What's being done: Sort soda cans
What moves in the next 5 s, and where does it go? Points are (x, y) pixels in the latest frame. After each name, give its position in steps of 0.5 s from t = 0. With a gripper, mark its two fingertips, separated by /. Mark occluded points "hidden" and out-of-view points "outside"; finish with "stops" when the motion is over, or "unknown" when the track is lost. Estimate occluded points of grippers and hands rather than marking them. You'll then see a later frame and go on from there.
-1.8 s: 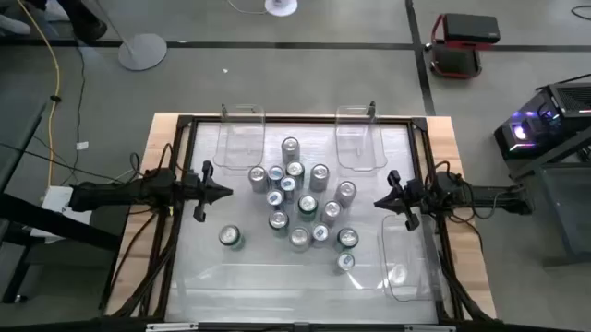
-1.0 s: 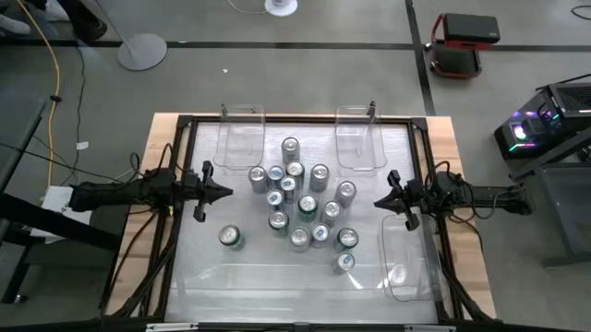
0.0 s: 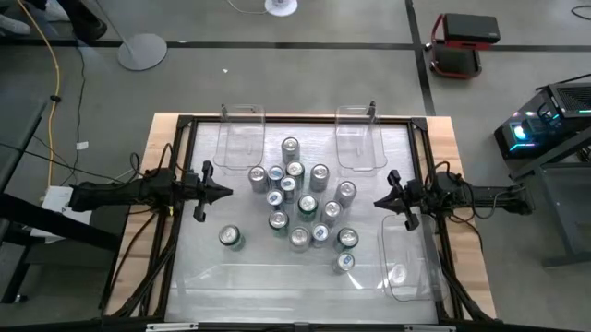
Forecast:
robot's right gripper: (374, 204)/(374, 204) (405, 168)/(405, 168) (389, 202)/(384, 194) (345, 242)/(339, 224) (351, 278)/(347, 258) (345, 278)/(337, 256) (346, 272)/(337, 251) (348, 274)/(338, 253) (348, 272)/(340, 256) (351, 284)/(343, 267) (385, 289)/(383, 268)

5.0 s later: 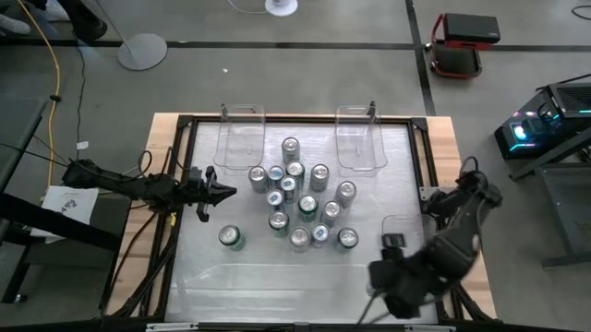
slim blue and silver can: hidden hidden hidden hidden hidden (405, 275) (411, 284) (411, 285) (412, 284) (409, 270) (386, 267)
robot's right gripper: (385, 289)/(383, 268) (423, 276)/(426, 258) (431, 285)/(433, 268) (436, 292)/(436, 275) (438, 294)/(438, 274) (433, 298)/(432, 277) (397, 268)/(405, 250) (396, 280)/(404, 263) (392, 277)/(399, 264) (388, 260)/(395, 249) (379, 244)/(384, 231)

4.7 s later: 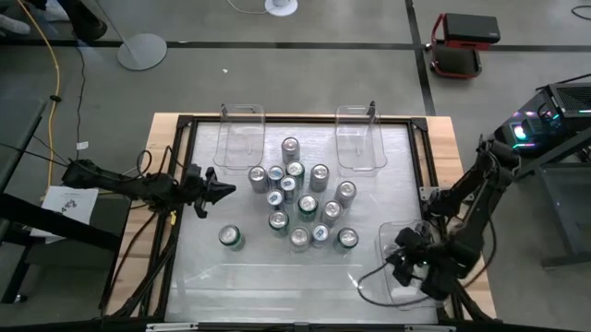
slim blue and silver can: (406, 262) (372, 271) (338, 280) (312, 287) (315, 288) (318, 290) hidden hidden hidden hidden hidden
robot's left gripper: (236, 188)/(236, 188) (243, 182)/(242, 185) (253, 184)/(253, 188) (253, 193)/(252, 198) (253, 193)/(252, 197) (253, 194)/(253, 198) (255, 197)/(255, 201) (255, 198)/(255, 201) (254, 204)/(254, 208) stops
robot's right gripper: (386, 257)/(392, 246) (360, 249)/(364, 233) (308, 292)/(308, 275) (305, 297)/(305, 281) (306, 297)/(308, 276) (309, 300)/(309, 278) (318, 300)/(313, 276) (322, 310)/(316, 285) (324, 319)/(320, 295) (316, 306)/(314, 280) (309, 295)/(319, 274)

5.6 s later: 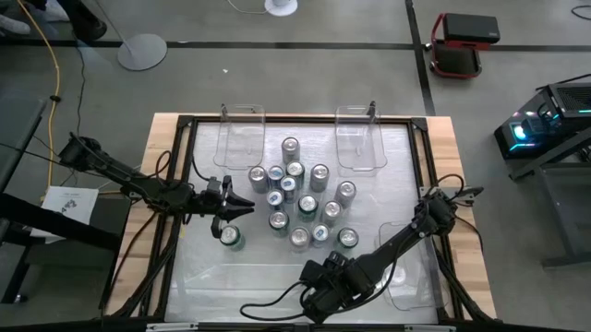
robot's right gripper: (311, 298)/(321, 277) (310, 296)/(318, 274) (311, 292)/(324, 272) (307, 296)/(320, 276) (314, 298)/(318, 273) (320, 299)/(317, 274) (319, 305)/(321, 279) (318, 318)/(323, 292) (314, 311)/(319, 286) (313, 302)/(317, 277) (315, 307)/(318, 282)

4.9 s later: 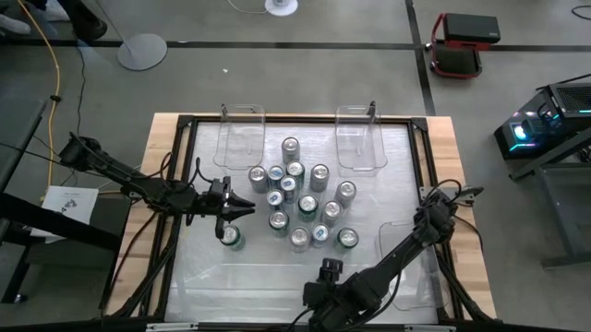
slim blue and silver can: hidden hidden hidden hidden (385, 297) (413, 274) hidden hidden hidden hidden hidden
robot's right gripper: (315, 307)/(318, 282) (318, 307)/(320, 282) (321, 305)/(323, 285) (352, 292)/(354, 275) (389, 302)/(391, 283) (415, 274)/(420, 258) (425, 292)/(427, 276) (429, 296)/(431, 280) (428, 296)/(430, 280) (430, 300)/(433, 281) (425, 300)/(429, 279)

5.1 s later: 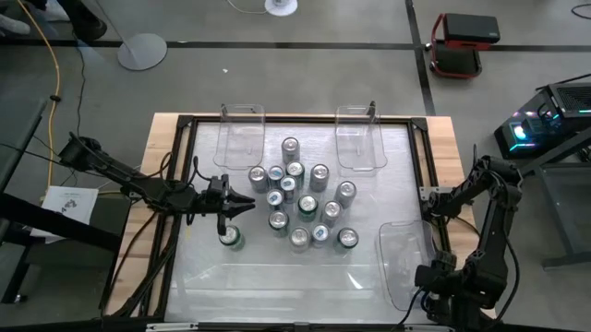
slim blue and silver can: (319, 235) (319, 235) (319, 235) (319, 235) (319, 235) (319, 235) (319, 235) hidden hidden hidden (353, 237)
robot's right gripper: (425, 300)/(428, 279) (424, 297)/(428, 277) (408, 289)/(412, 269) (355, 262)/(358, 240) (319, 241)/(315, 220) (319, 241)/(310, 218) (319, 245)/(314, 223) (318, 244)/(315, 225) (318, 242)/(316, 226) (323, 243)/(321, 226) (380, 251)/(382, 233)

